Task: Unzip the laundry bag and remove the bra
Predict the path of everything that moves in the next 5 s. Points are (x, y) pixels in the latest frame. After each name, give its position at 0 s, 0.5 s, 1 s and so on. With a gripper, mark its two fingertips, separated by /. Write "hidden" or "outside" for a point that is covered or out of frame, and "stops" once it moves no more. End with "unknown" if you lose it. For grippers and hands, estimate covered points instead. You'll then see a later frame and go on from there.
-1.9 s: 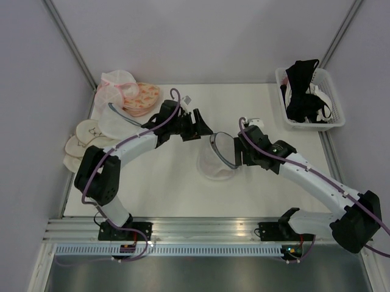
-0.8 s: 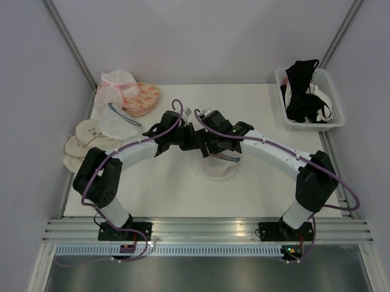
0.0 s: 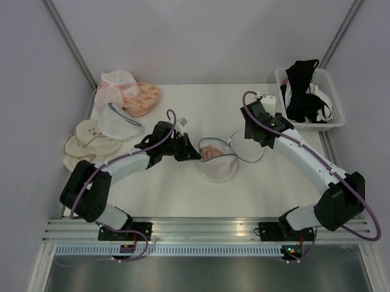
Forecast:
white mesh laundry bag: (228, 156) (228, 161) (226, 164) (225, 163) (223, 163) (220, 162) (220, 162) (220, 164) (225, 160) (220, 158) (218, 164)
pink satin bra: (213, 156) (216, 164) (215, 167) (213, 167) (211, 168) (210, 168) (211, 167) (210, 168) (211, 167) (208, 166) (203, 166)
robot's left gripper: (201, 157)/(201, 157) (206, 169)/(206, 169) (206, 177)/(206, 177) (204, 181)/(204, 181) (204, 181)/(204, 181) (203, 181)/(203, 181) (203, 181)/(203, 181) stops
robot's right gripper: (254, 133)/(272, 135) (221, 152)/(234, 149) (206, 172)/(216, 168) (214, 168)/(218, 167) (213, 168)/(213, 168) (199, 165)/(199, 165) (205, 148)/(207, 147) (203, 169)/(211, 166) (210, 171)/(218, 168) (210, 168)/(210, 168) (203, 164)/(203, 164)

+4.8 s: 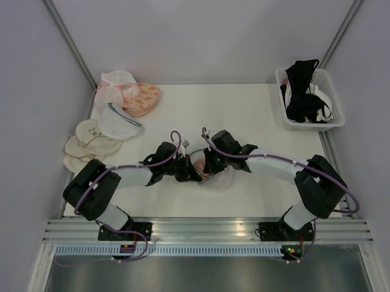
white mesh laundry bag: (218, 165) (218, 164) (221, 163) (228, 168) (235, 181) (236, 181) (235, 181) stops
pink satin bra: (205, 168) (199, 163) (196, 158) (196, 152) (209, 131) (247, 93) (290, 88) (313, 74) (304, 91) (297, 98) (299, 100)
robot's left gripper: (201, 179)/(201, 179) (200, 178)/(200, 178) (201, 178)/(201, 178) (202, 176)/(202, 176) (202, 177)/(202, 177) (201, 177)/(201, 177) (202, 175)/(202, 175) (203, 173)/(203, 173) (203, 171)/(203, 171) stops
robot's right gripper: (205, 171)/(205, 171) (203, 165)/(203, 165) (201, 156)/(201, 156) (202, 136)/(202, 136) (213, 113)/(213, 113) (251, 71)/(251, 71) (311, 55)/(311, 55) (339, 51)/(339, 51) (308, 76)/(308, 76) (292, 98)/(292, 98) (298, 77)/(314, 85)

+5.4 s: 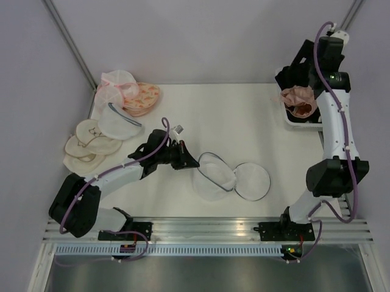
white mesh laundry bag: (230, 178) (217, 176) (209, 175) (209, 176) (198, 178) (183, 181) (179, 182) (172, 186) (178, 187) (198, 176) (207, 160)
robot's left gripper: (199, 165)/(199, 165) (181, 164)/(181, 164) (180, 167)/(180, 167) (180, 167)/(180, 167) (181, 168)/(181, 168) (181, 168)/(181, 168) (181, 166)/(181, 166) (181, 161)/(189, 155) (179, 161)/(188, 154) (167, 148)/(176, 140) (163, 152)/(172, 145)
robot's right gripper: (296, 65)/(316, 73) (243, 154)/(262, 155) (236, 176)/(253, 176) (243, 179)/(247, 179) (240, 164)/(240, 164) (203, 174)/(203, 174) (199, 168)/(199, 168) (197, 171)/(197, 171) (196, 178)/(196, 178) (237, 145)/(237, 145) (231, 149)/(231, 149)

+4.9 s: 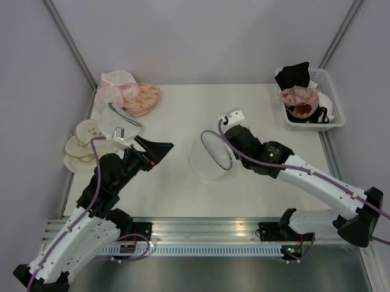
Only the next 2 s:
white mesh laundry bag: (212, 155) (187, 180) (214, 153) (207, 159) (209, 160)
robot's left gripper: (163, 151)/(172, 143) (158, 155)/(167, 147) (148, 157)/(157, 148) (143, 156)/(152, 146) (146, 158)/(156, 148)
robot's right gripper: (240, 143)/(240, 143) (210, 157)/(210, 157) (230, 144)/(230, 144) (216, 167)/(226, 156) (211, 147)/(235, 137)

